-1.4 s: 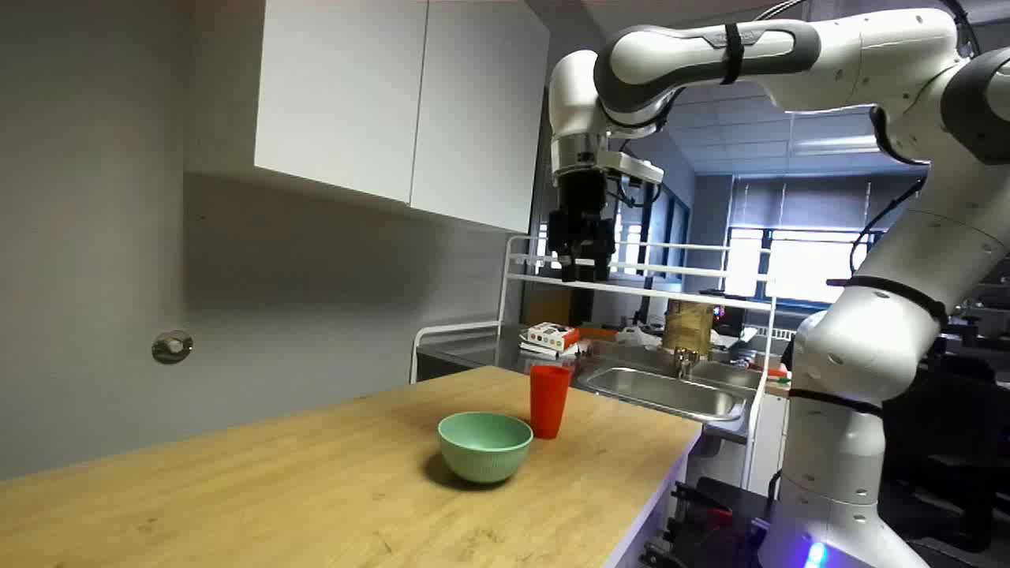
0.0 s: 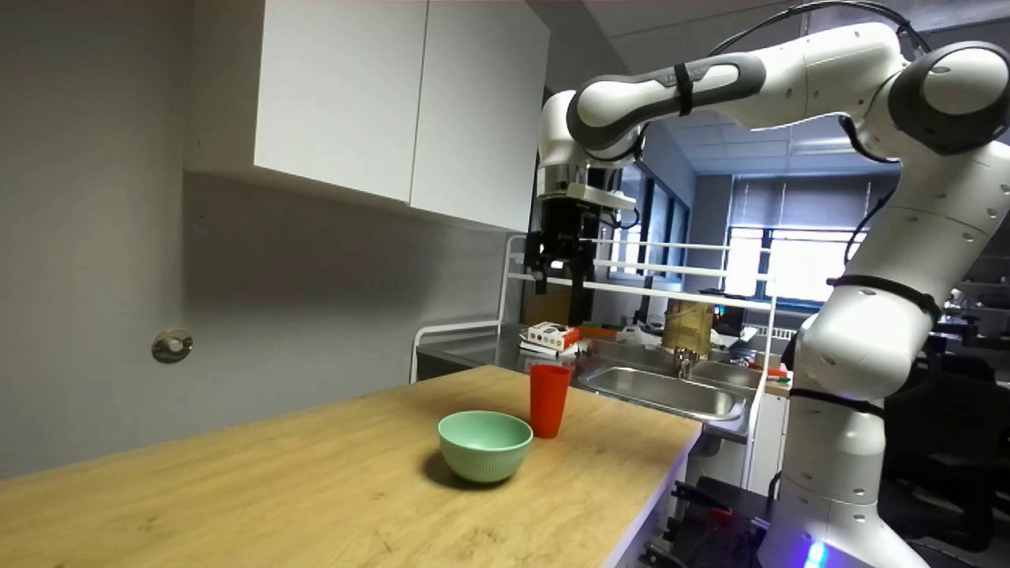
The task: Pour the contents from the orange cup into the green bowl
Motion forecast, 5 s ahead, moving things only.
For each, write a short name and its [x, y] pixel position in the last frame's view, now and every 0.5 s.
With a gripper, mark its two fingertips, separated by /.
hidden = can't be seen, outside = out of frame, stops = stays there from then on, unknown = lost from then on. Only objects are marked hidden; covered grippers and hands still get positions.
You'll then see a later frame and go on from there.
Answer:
orange cup: [548, 401] [548, 401] [548, 401] [547, 400] [544, 399] [535, 393] [520, 369] [526, 357] [541, 358] [533, 353] [529, 350]
gripper: [575, 295]/[542, 294] [577, 322]/[543, 321] [582, 347]/[548, 346] [578, 370]/[544, 367] [570, 383]/[549, 381] [553, 375]/[551, 375] [537, 350]/[535, 350] [542, 332]/[541, 333] [560, 334]/[558, 336] [554, 342]/[553, 344] [520, 318]/[519, 320]

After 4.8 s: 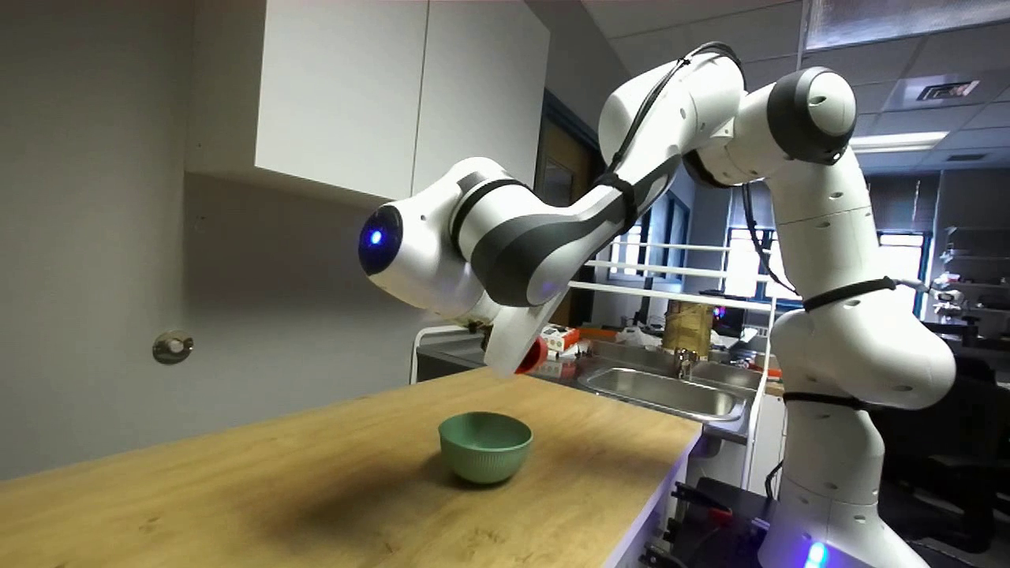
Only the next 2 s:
orange cup: [529, 350] hidden hidden hidden [516, 319]
gripper: [533, 327]/[531, 329] [510, 315]/[509, 316] [514, 319]/[512, 321] [525, 327]/[523, 328] [530, 320]/[529, 320]

